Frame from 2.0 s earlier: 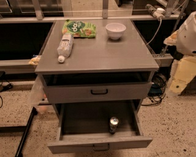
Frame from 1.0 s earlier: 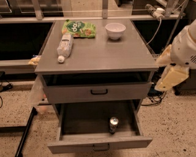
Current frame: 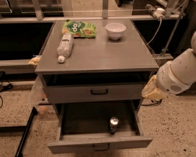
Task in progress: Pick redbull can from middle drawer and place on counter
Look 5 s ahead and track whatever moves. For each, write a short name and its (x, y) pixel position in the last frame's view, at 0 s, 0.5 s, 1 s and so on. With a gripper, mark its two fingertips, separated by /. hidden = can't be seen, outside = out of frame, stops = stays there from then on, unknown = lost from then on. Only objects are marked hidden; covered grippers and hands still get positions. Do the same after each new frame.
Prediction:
white gripper with yellow fingers: (143, 96)/(142, 91) (145, 99)/(144, 94) (145, 106)/(143, 102) (142, 112)/(140, 108) (136, 117)/(136, 113) (135, 118)/(135, 115) (133, 123)/(132, 120) (130, 125)/(129, 119) (126, 130)/(127, 116) (123, 132)/(123, 113) (119, 131)/(119, 113)

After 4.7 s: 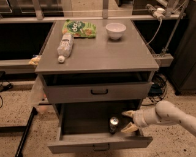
Red Bull can: (114, 125) (114, 125) (114, 125) (114, 125) (114, 125) (116, 119) (117, 114) (119, 110) (119, 109) (123, 98) (125, 82)
white gripper with yellow fingers: (121, 131)/(122, 113) (117, 131)/(118, 113) (115, 129)/(116, 114) (113, 128)/(114, 115) (111, 126)/(112, 116) (113, 121)/(114, 110) (115, 116)/(115, 105) (116, 113)/(116, 101) (117, 112)/(117, 99) (120, 100)/(120, 87) (122, 84)/(122, 68)

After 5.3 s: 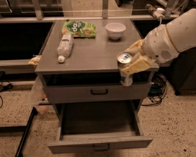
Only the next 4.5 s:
Red Bull can: (126, 69) (125, 63) (124, 53) (122, 45) (121, 43) (121, 47) stops
white gripper with yellow fingers: (123, 71)/(123, 54) (122, 65)/(123, 48) (120, 53)/(122, 38) (117, 44)/(122, 31) (117, 41)/(122, 30) (117, 45)/(122, 34) (117, 46)/(122, 36) (117, 47)/(122, 37) (116, 48)/(122, 37) (116, 49)/(123, 37)

